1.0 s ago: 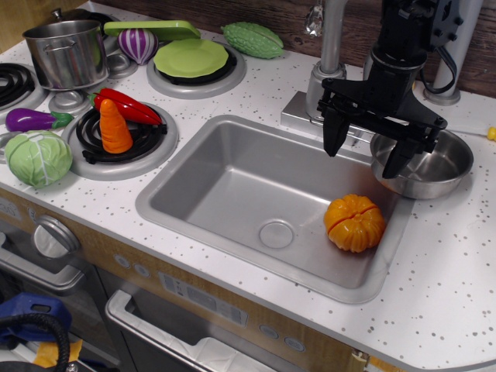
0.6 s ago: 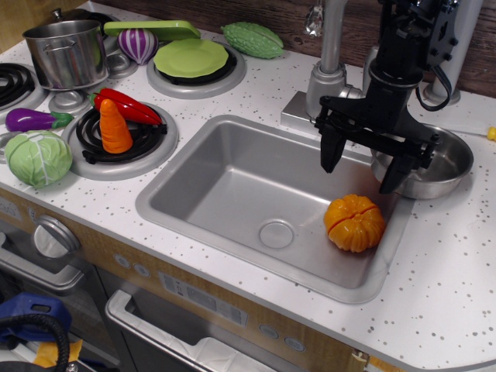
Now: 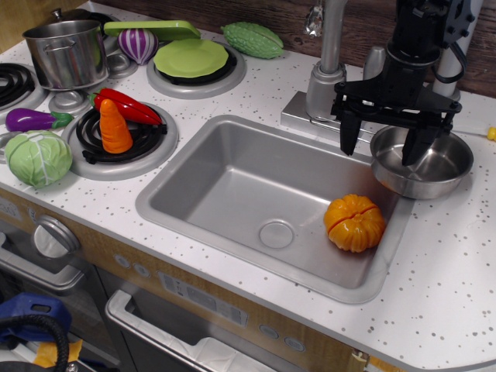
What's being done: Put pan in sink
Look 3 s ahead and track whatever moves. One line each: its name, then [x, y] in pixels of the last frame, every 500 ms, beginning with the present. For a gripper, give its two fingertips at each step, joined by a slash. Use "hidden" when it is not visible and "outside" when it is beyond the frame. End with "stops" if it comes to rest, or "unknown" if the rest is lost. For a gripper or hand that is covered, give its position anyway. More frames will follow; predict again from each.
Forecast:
shallow steel pan: [422, 161] [422, 161] [422, 161] [397, 166] [360, 174] [283, 198] [255, 209]
black robot gripper: [348, 155]/[407, 165] [343, 167]/[399, 173] [336, 177]/[389, 178] [328, 179]/[361, 177] [307, 172]/[320, 170] [233, 190]/[245, 190] [206, 202]/[217, 205]

